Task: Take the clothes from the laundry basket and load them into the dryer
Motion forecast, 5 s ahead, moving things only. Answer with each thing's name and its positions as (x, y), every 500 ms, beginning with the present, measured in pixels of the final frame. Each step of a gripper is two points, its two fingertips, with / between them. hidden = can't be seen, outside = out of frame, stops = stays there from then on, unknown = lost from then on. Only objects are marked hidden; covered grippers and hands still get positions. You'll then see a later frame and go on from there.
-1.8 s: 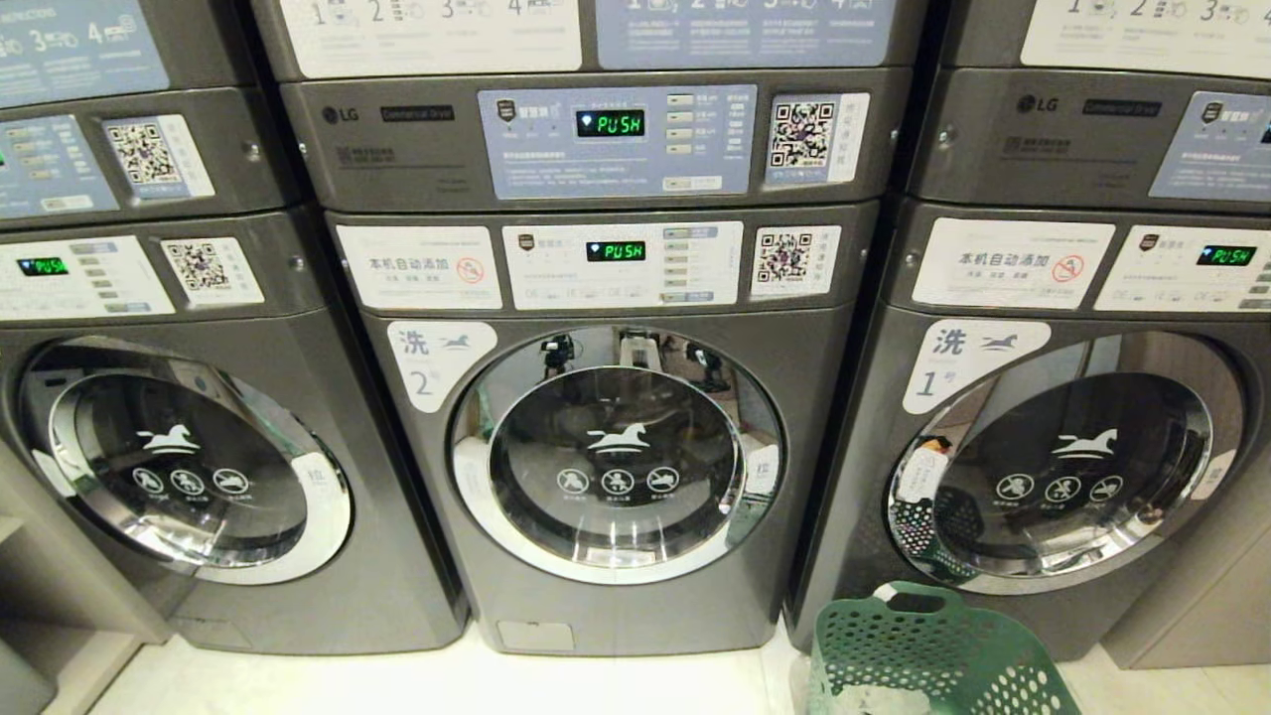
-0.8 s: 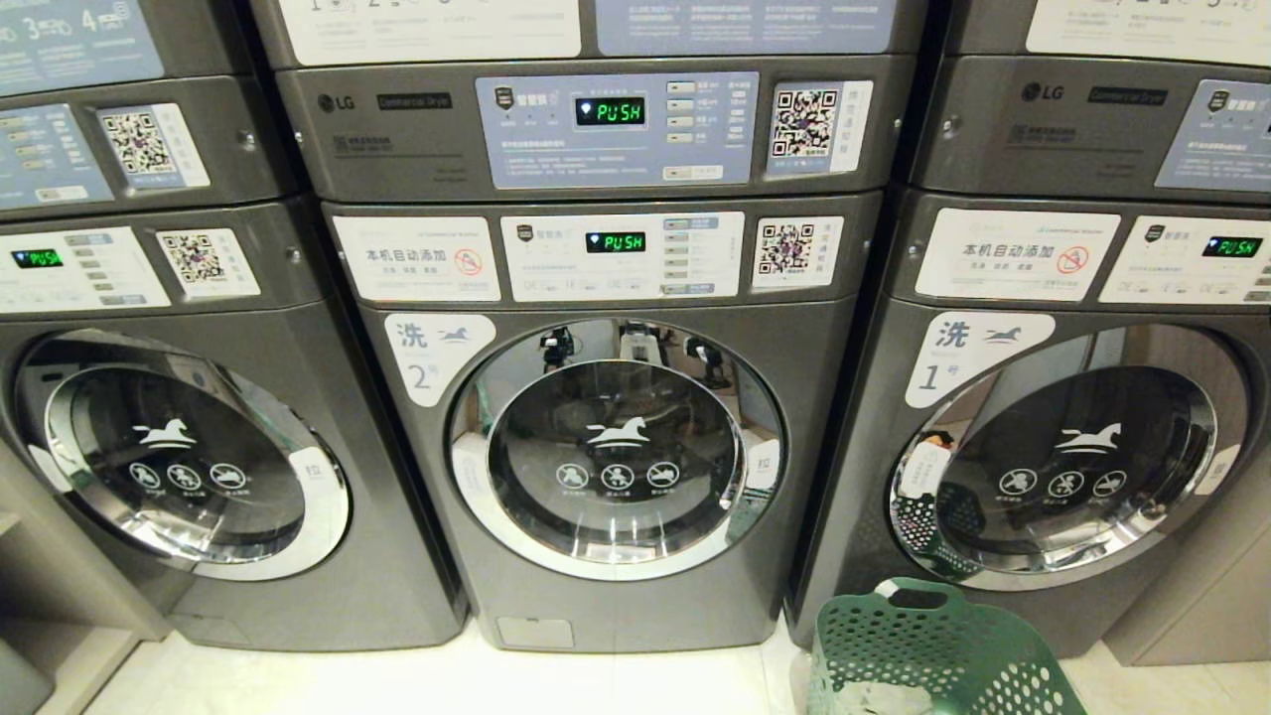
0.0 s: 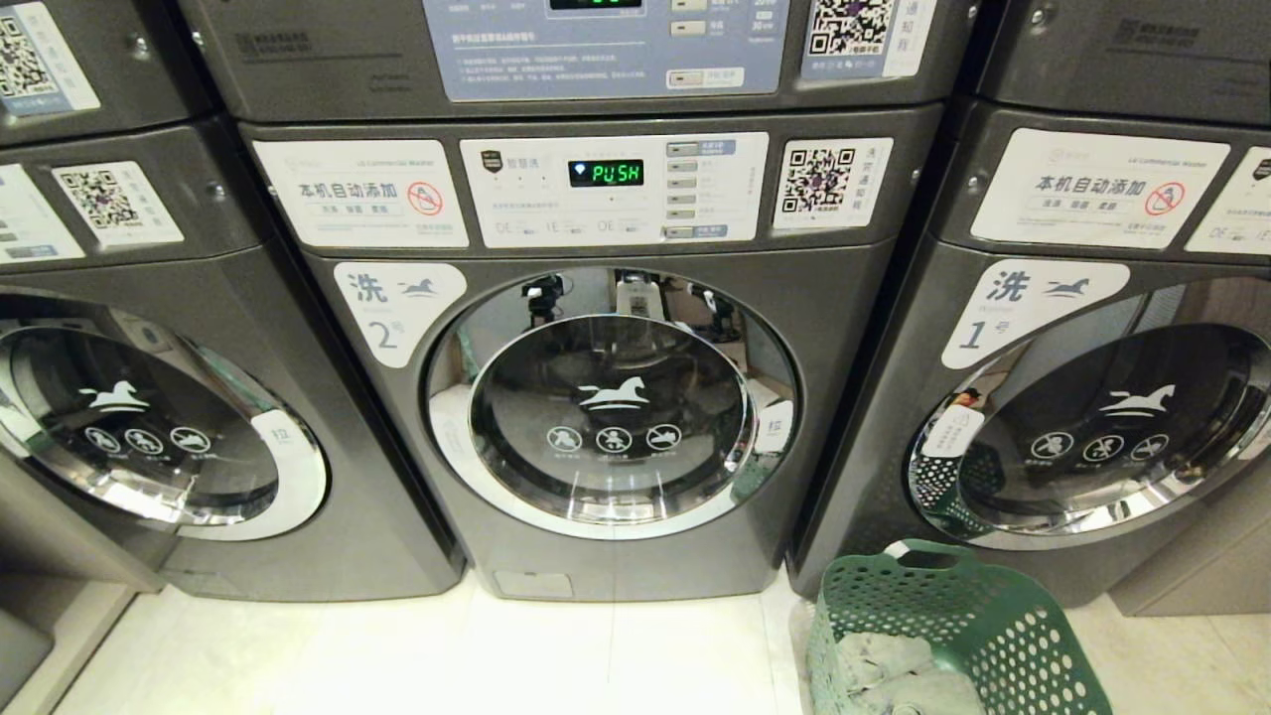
gray denim garment: (904, 679) (911, 661) (917, 649) (937, 639) (952, 632) (963, 618) (974, 596) (986, 578) (998, 565) stops

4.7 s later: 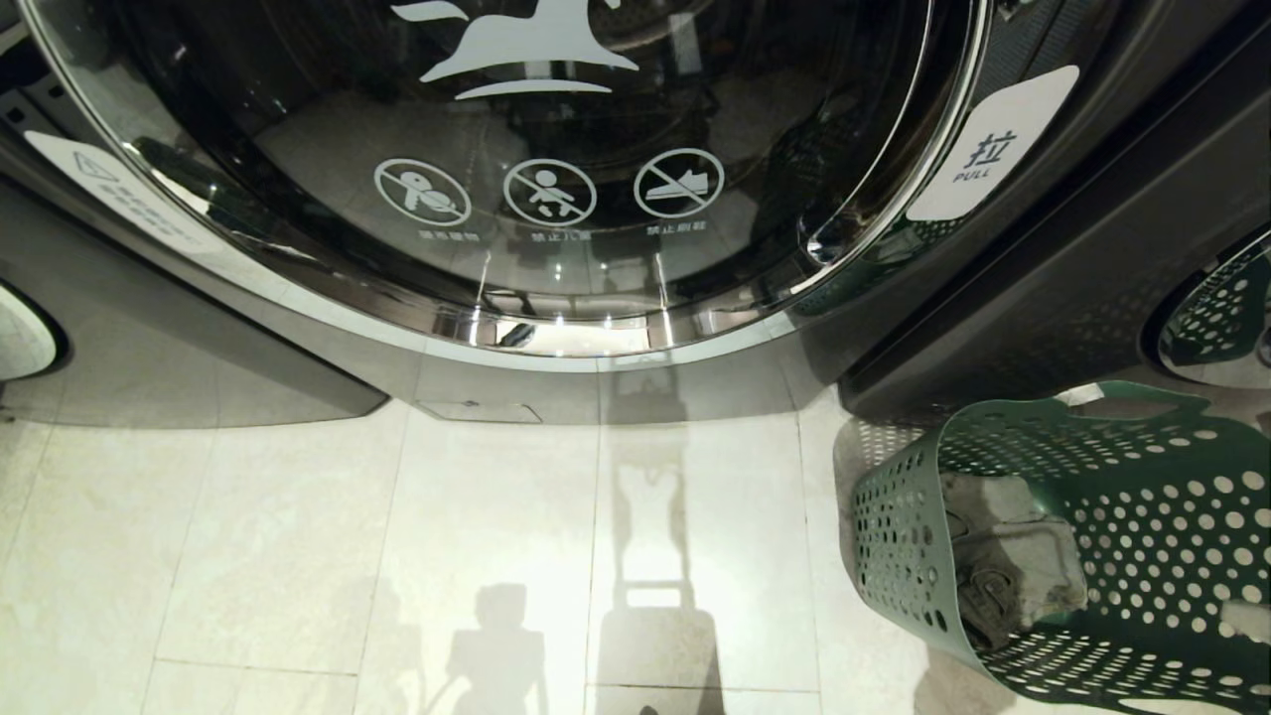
gray denim garment: (1003, 560) (1003, 560) (1003, 560) (1003, 560) (1003, 560) (1003, 560) (1003, 560) (1017, 551) (1068, 532) (1113, 536) (1127, 584)
right gripper: outside (1152, 479)/(1104, 582) (1119, 472)/(1070, 565) (1062, 472)/(1008, 550) (1021, 497)/(974, 566) (994, 529)/(964, 590) (984, 529)/(960, 581) (999, 514)/(978, 555) (1079, 517)/(1066, 540) (1162, 520)/(1152, 544) outside

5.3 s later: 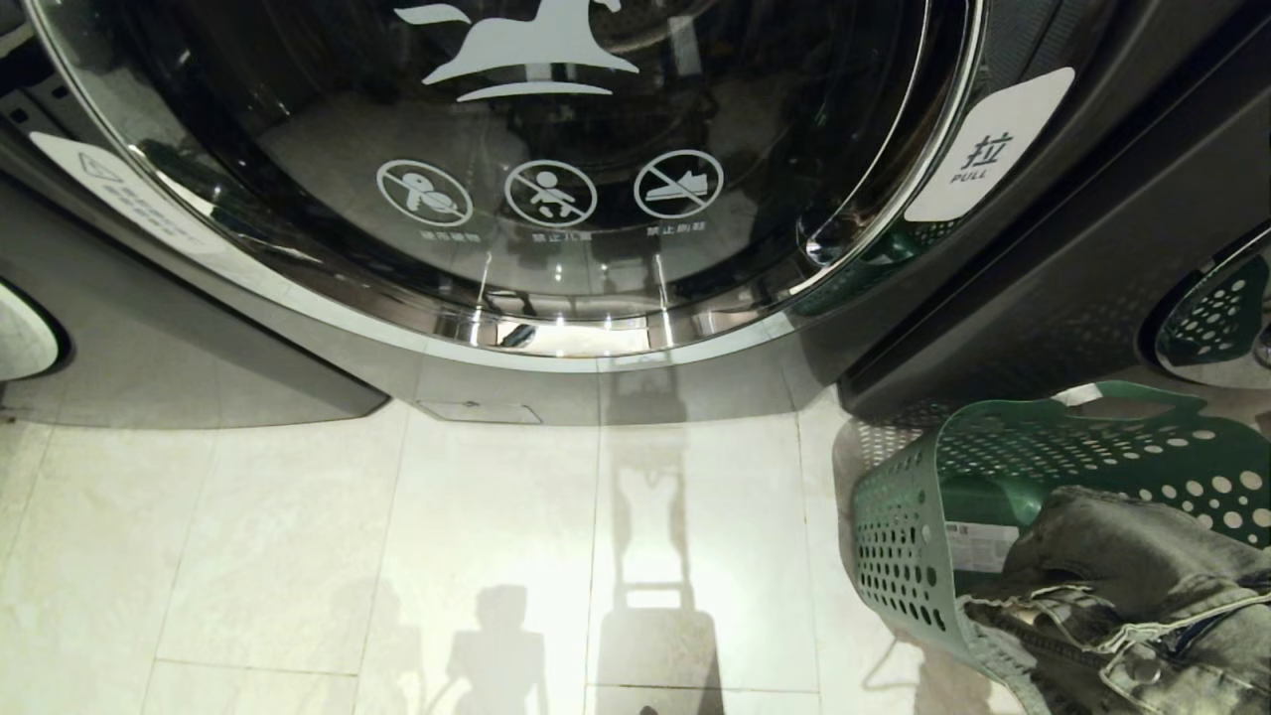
gray denim garment: (1136, 616) (1123, 626) (1101, 638) (1093, 655) (1103, 671) (1112, 686) (1117, 692) (1120, 697) stops

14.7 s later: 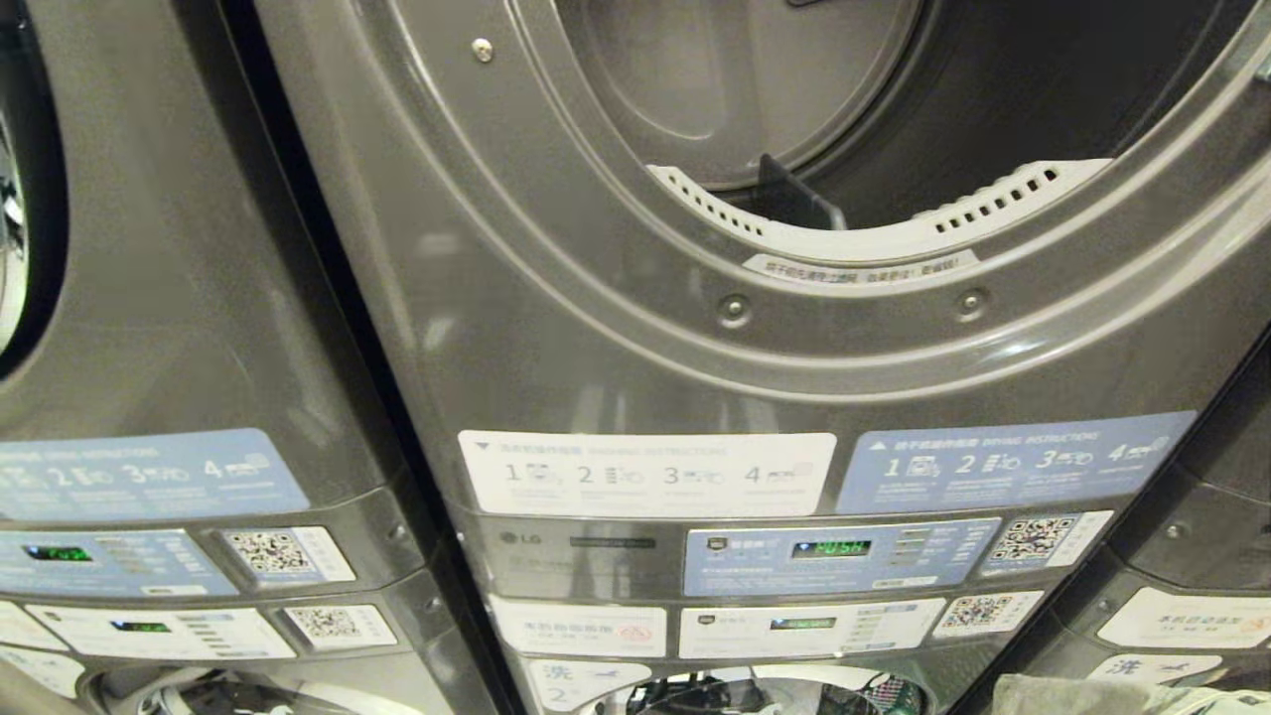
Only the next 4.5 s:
gray denim garment: (1124, 703) (1127, 701) (1131, 597) (1138, 341) (1096, 120) (1033, 49) (1015, 85) (1043, 119) (1068, 149) (1078, 170)
right gripper: outside outside outside outside outside outside (969, 24)/(977, 8) (1018, 30)/(1026, 14) (1067, 67)/(1075, 51) (1088, 107)/(1097, 90)

